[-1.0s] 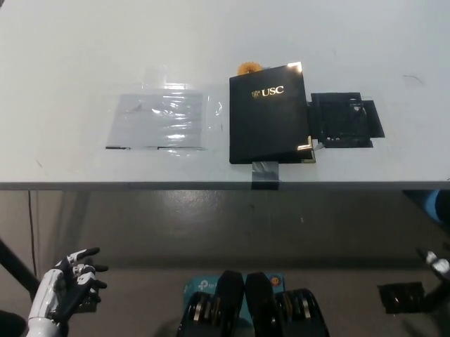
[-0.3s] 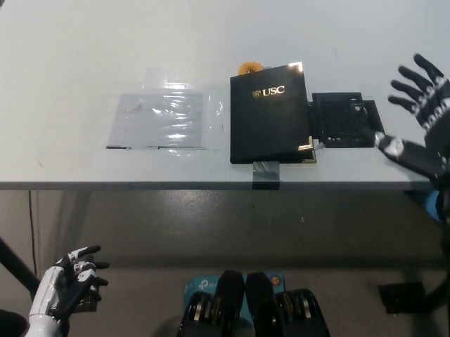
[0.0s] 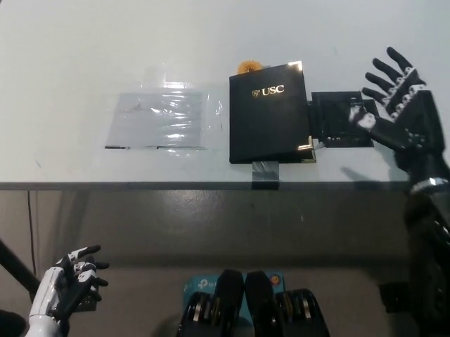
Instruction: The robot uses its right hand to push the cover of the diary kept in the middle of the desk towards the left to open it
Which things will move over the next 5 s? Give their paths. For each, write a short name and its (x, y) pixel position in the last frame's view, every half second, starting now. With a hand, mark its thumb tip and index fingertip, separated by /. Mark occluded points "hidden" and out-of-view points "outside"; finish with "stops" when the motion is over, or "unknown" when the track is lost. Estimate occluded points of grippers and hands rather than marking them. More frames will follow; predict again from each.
black USC diary: (271, 116) (271, 116) (271, 115) (270, 115) (266, 114) (263, 113) (259, 112) (266, 115) (255, 112) (233, 113) (234, 114)
left robot hand: (108, 284)/(100, 247) (110, 284)/(103, 247) (113, 284)/(107, 248) (116, 283)/(108, 248) (119, 283)/(111, 249) (123, 284)/(116, 251) (130, 286)/(123, 250) (132, 285)/(128, 252) (138, 283)/(137, 249) (148, 277)/(149, 241) (155, 278)/(158, 242)
right robot hand: (351, 100)/(362, 90) (310, 103)/(334, 94) (307, 121)/(326, 124) (300, 120)/(322, 123) (270, 122)/(304, 119) (255, 123)/(293, 118) (243, 117)/(280, 109) (209, 90)/(244, 92) (192, 129)/(234, 111) (188, 163)/(219, 115) (158, 168)/(150, 113)

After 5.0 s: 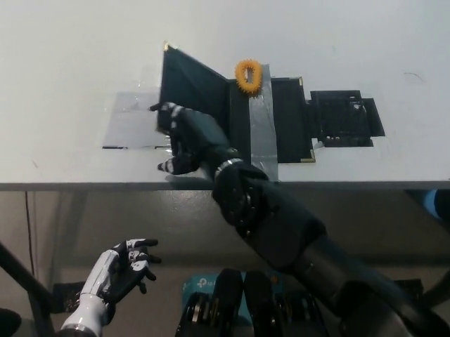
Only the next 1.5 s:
left robot hand: (155, 278)/(157, 242) (157, 279)/(160, 244) (150, 297)/(152, 258) (144, 306)/(144, 270)
right robot hand: (158, 167)/(150, 109) (159, 185)/(160, 169) (193, 180)/(188, 165) (208, 74)/(238, 47)

